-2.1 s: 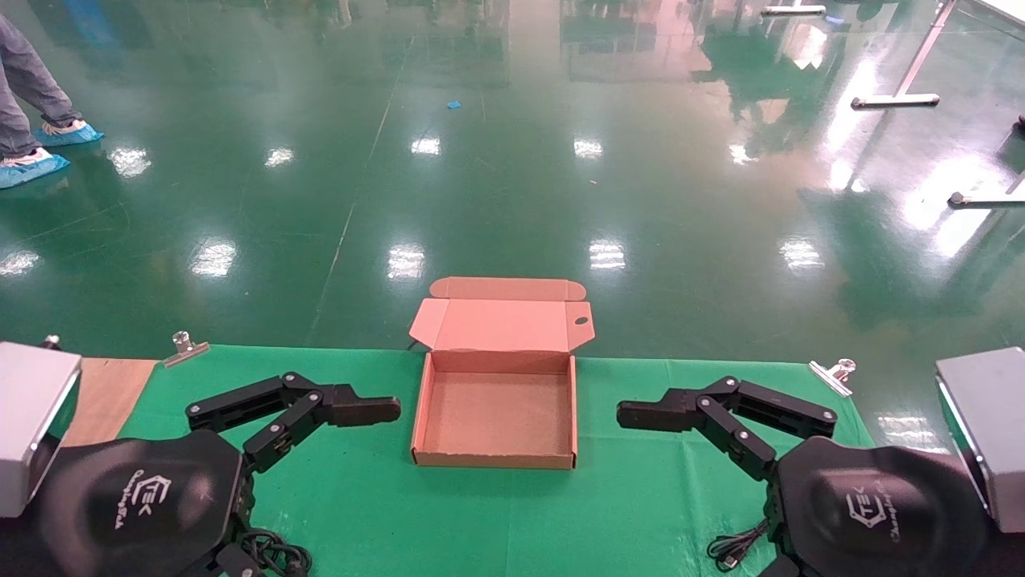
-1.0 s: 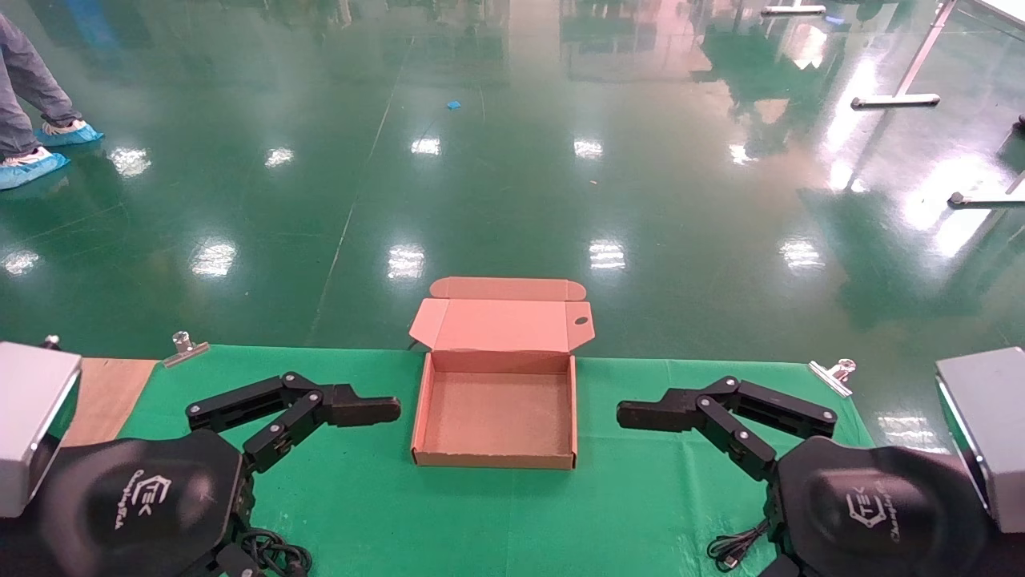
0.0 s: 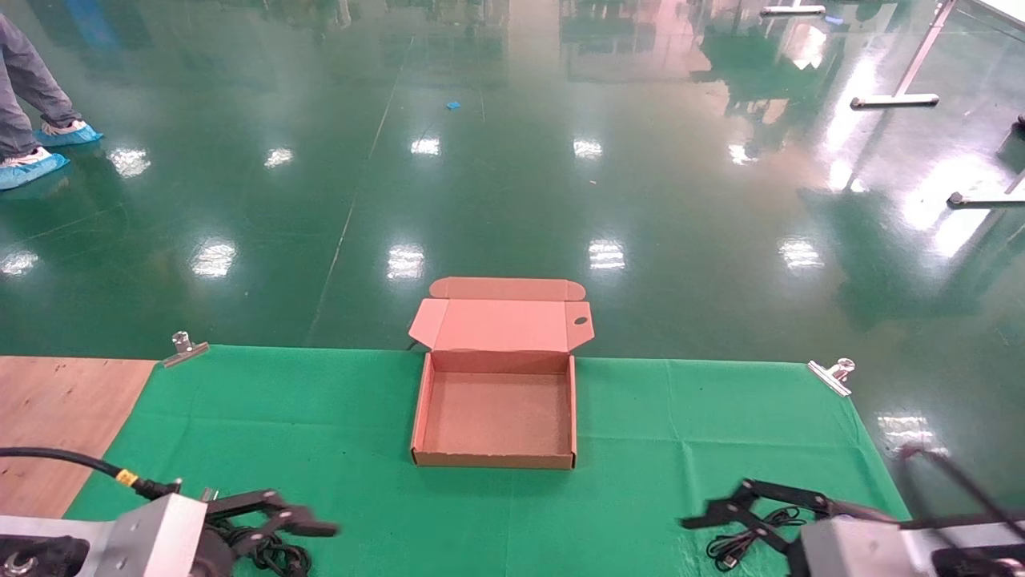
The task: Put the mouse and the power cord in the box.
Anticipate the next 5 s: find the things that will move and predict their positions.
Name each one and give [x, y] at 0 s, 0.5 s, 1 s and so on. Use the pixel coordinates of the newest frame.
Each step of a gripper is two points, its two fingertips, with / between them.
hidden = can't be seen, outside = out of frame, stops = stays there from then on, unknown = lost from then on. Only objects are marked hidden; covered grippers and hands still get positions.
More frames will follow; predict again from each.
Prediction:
black bundled power cord: [256, 545] [256, 545] [256, 545] [256, 545] [256, 545] [258, 544] [264, 543] [266, 544] [285, 491] [338, 353] [409, 252]
black wired mouse: [855, 539] [855, 539] [855, 539] [855, 539] [855, 539] [855, 539] [855, 539] [851, 537] [809, 483] [715, 357] [597, 278]
robot's left gripper: outside/[328, 537] outside/[256, 523] [235, 567]/[264, 498] [226, 545]/[251, 481] [226, 549]/[250, 486] [228, 554]/[249, 500] [237, 553]/[249, 525] [241, 551]/[247, 538] [251, 532]/[256, 520] [293, 377]/[296, 367] [382, 260]/[383, 249]
robot's right gripper: outside/[690, 556] outside/[787, 527] [801, 567]/[768, 499] [781, 571]/[752, 505] [777, 568]/[750, 504] [774, 563]/[753, 511] [766, 555]/[756, 529] [764, 541]/[761, 534] [757, 474]/[756, 470] [693, 333]/[692, 329] [594, 258]/[593, 254]

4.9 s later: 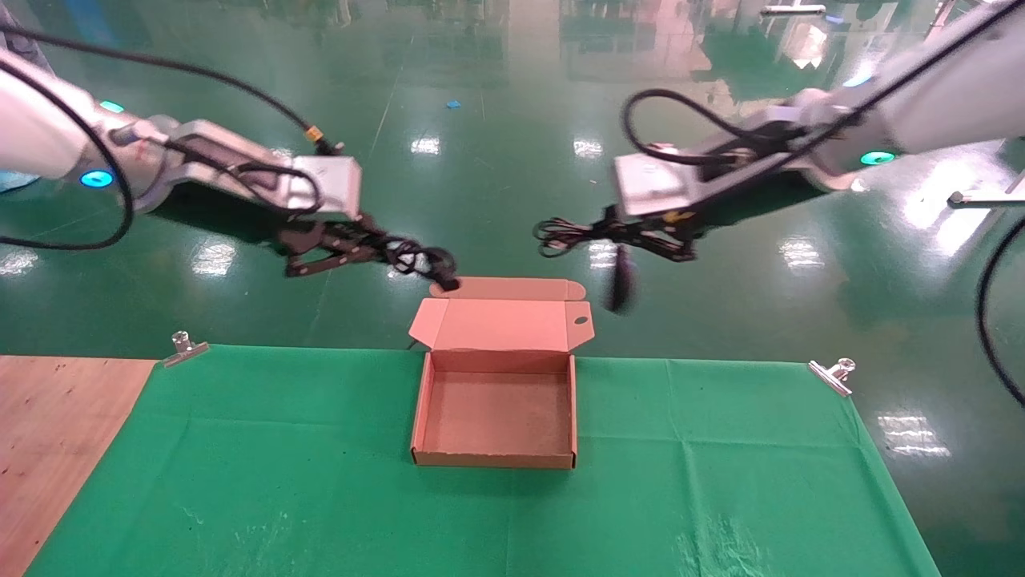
black bundled power cord: [400, 253] [433, 246] [430, 244] [470, 281] [504, 342] [513, 392] [513, 399] [508, 407] stops
black wired mouse: [607, 272] [567, 295] [568, 298] [583, 307] [653, 322] [646, 324] [643, 329] [625, 337] [584, 347] [520, 361] [448, 381]
robot's left gripper: [368, 270]/[370, 259] [404, 257]/[406, 246] [409, 249]/[409, 239] [440, 275]/[439, 266] [477, 345]/[476, 337] [487, 390]/[487, 381] [492, 396]/[491, 386] [505, 398]/[501, 376] [480, 388]/[467, 340] [369, 376]/[347, 312] [279, 389]/[250, 322]
robot's right gripper: [609, 262]/[608, 258] [571, 264]/[570, 260] [577, 266]/[576, 262] [603, 285]/[602, 282] [642, 294]/[642, 290] [660, 298]/[660, 295] [660, 308]/[660, 304] [645, 318]/[644, 314] [589, 317]/[588, 313] [515, 332]/[514, 329] [435, 356]/[434, 353]

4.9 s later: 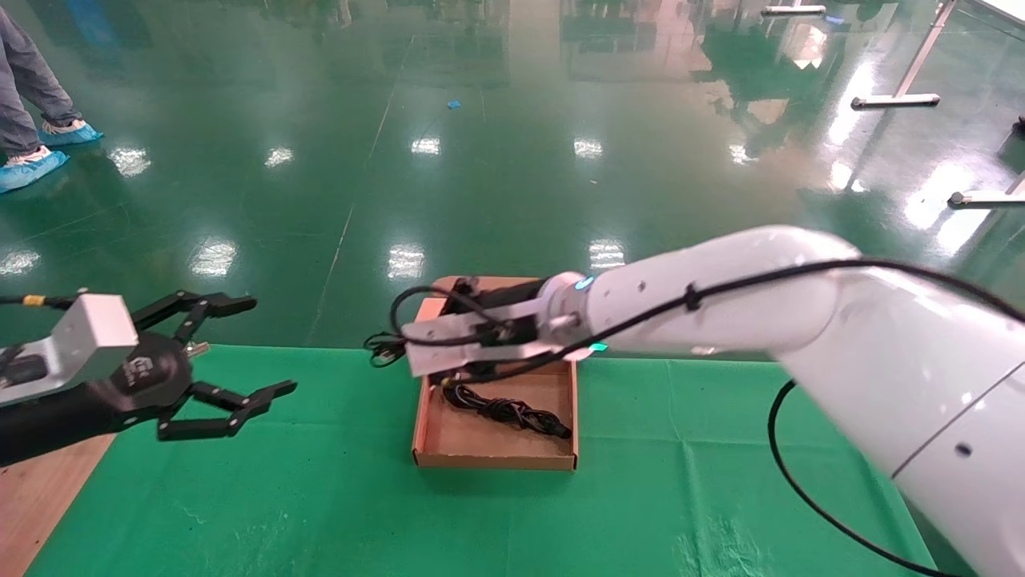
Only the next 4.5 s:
black wired mouse: [445, 373] [461, 410] [475, 417] [488, 423] [501, 430] stops
robot's left gripper: [291, 386]/[263, 319] [262, 395]/[232, 329] [261, 394]/[232, 328] [261, 394]/[232, 328] [261, 394]/[232, 328] [265, 394]/[236, 328] [297, 395]/[271, 324] [331, 412]/[310, 330] [358, 458]/[345, 356] [377, 549]/[377, 412]
robot's right gripper: [445, 348]/[444, 344] [439, 384]/[438, 381] [501, 393]/[501, 390] [518, 392]/[517, 387] [517, 400]/[513, 381] [519, 417]/[512, 374] [502, 479]/[506, 416] [486, 508]/[505, 437] [512, 514]/[535, 429] [599, 575]/[605, 443]

